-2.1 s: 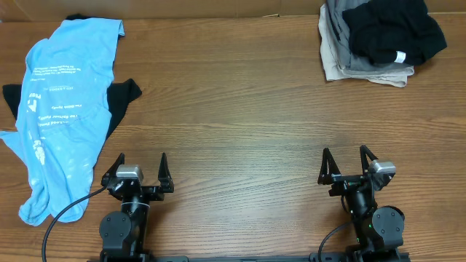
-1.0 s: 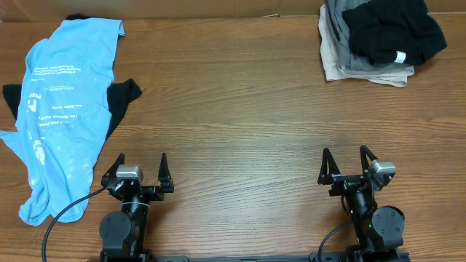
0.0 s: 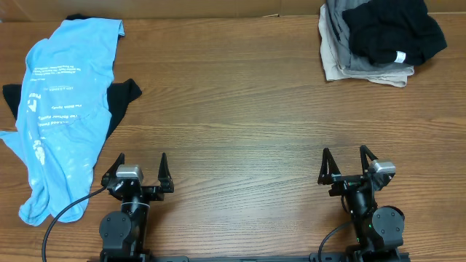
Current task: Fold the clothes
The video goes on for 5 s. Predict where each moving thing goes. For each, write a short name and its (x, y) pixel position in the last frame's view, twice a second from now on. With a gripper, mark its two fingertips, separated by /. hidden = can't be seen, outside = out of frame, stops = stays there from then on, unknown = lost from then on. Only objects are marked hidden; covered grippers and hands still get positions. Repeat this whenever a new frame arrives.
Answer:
robot's left gripper: (124, 154)/(163, 154) (124, 154)/(163, 154) (123, 154)/(162, 154) (121, 154)/(161, 154) (124, 147)/(166, 151) (113, 106)/(159, 110) (121, 78)/(164, 79) (76, 102)/(108, 94) (51, 135)/(81, 123) (57, 134)/(77, 127) (76, 131)/(76, 131)
robot's right gripper: (326, 149)/(361, 147) (326, 149)/(361, 147) (326, 149)/(361, 147) (326, 149)/(361, 147) (321, 151)/(354, 144) (323, 133)/(358, 124) (305, 82)/(340, 83) (292, 93)/(324, 95) stops

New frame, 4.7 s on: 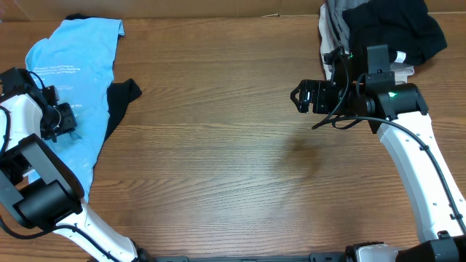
light blue printed T-shirt: (64, 116) (66, 114) (84, 102) (114, 86) (157, 78) (203, 87) (249, 96) (251, 98) (244, 98) (245, 96) (248, 84)
robot's left gripper: (62, 132)/(72, 129) (82, 116)/(82, 116) (151, 35)/(151, 35) outside outside outside outside outside outside outside outside
robot's right gripper: (292, 97)/(323, 98) (294, 95)/(320, 96) (289, 100)/(310, 102) (285, 101)/(306, 102) (281, 102)/(300, 102) (288, 100)/(311, 95) (297, 98)/(326, 91) (285, 118)/(309, 110) (272, 130)/(290, 121) (257, 131)/(274, 125) (277, 124)/(277, 124)

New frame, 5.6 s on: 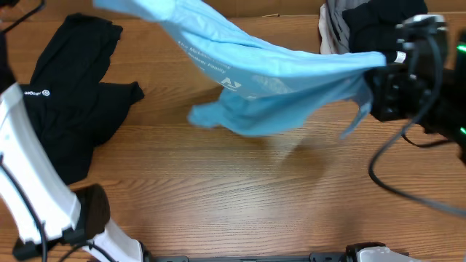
light blue printed T-shirt: (251, 69) (211, 102) (211, 131) (217, 109) (218, 118) (218, 124) stops
robot's left gripper: outside outside outside outside (141, 9)/(152, 7) outside (119, 0)/outside (147, 29)/(191, 25) (135, 9)/(181, 5) (139, 17)/(182, 12) (140, 19)/(183, 15)
robot's right gripper: (370, 76)/(370, 76) (425, 89)/(425, 89) (387, 53)/(387, 53) (321, 22)/(321, 22) (290, 27)/(312, 26) (291, 34)/(324, 35) (300, 31)/(340, 31) (306, 124)/(346, 131) (279, 160)/(310, 165) (282, 179)/(304, 185) (284, 186)/(299, 192)

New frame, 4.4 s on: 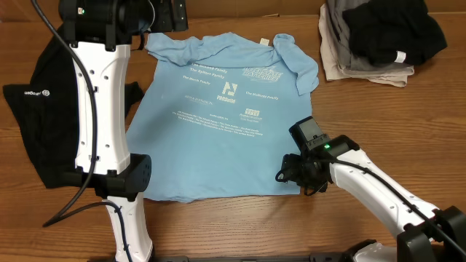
light blue printed T-shirt: (218, 124) (221, 123) (225, 123) (248, 126) (264, 128) (264, 128) (264, 128) (264, 128) (262, 128) (258, 127) (251, 127)
robot's left gripper: (139, 16)/(182, 12) (140, 18)/(183, 14) (142, 25)/(184, 21) (146, 20)/(187, 15) (153, 20)/(192, 19) (174, 53)/(198, 57) (179, 62)/(199, 67) (194, 73)/(200, 74) (179, 69)/(179, 69) (145, 44)/(145, 44) (94, 24)/(101, 23)
robot's right gripper: (283, 177)/(306, 183) (284, 187)/(301, 193) (298, 194)/(298, 194) (374, 146)/(375, 148) (404, 116)/(427, 141) (344, 97)/(373, 111) (344, 101)/(372, 113) (345, 101)/(372, 113) (345, 105)/(370, 116) (306, 121)/(332, 125) (288, 151)/(309, 153)

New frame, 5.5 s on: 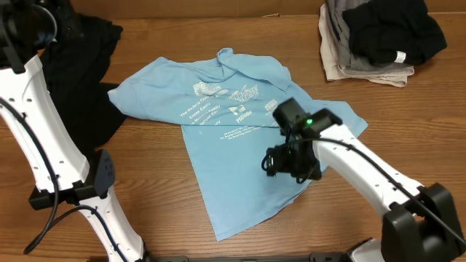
light blue printed T-shirt: (245, 130) (245, 130) (258, 126) (273, 124) (280, 124) stops
robot's left gripper: (59, 24)/(81, 17) (129, 51)/(150, 48) (154, 64)/(174, 62) (164, 58)/(188, 57) (152, 63)/(173, 60) (133, 77)/(157, 73) (146, 107)/(167, 102) (155, 133)/(175, 126) (147, 129)/(173, 123) (161, 127)/(163, 126) (163, 126)/(163, 126)
robot's right gripper: (270, 175)/(300, 177) (275, 170)/(300, 176) (302, 149)/(321, 164) (362, 115)/(378, 137) (363, 113)/(392, 136) (351, 152)/(384, 174) (313, 176)/(342, 194) (295, 197)/(319, 212) (295, 202)/(320, 217) (301, 213)/(326, 229) (300, 217)/(318, 231)

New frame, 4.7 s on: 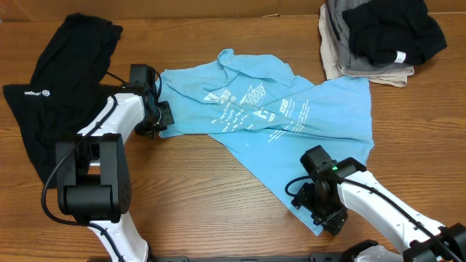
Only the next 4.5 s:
light blue printed T-shirt: (281, 125) (281, 125) (274, 107) (264, 79) (208, 80) (235, 94) (226, 55) (217, 15) (226, 39) (235, 67)
robot's left gripper: (163, 126)/(163, 126) (163, 126)/(163, 126) (160, 102)/(160, 102) outside (37, 14)/(37, 14) outside outside outside (118, 33)/(118, 33) (126, 70)/(126, 70)
robot's right gripper: (300, 210)/(325, 229) (303, 223)/(307, 226) (315, 176)/(315, 176) (414, 79)/(414, 79) (454, 73)/(454, 73) (408, 1)/(409, 1) outside outside (357, 52)/(357, 52) (361, 85)/(361, 85)

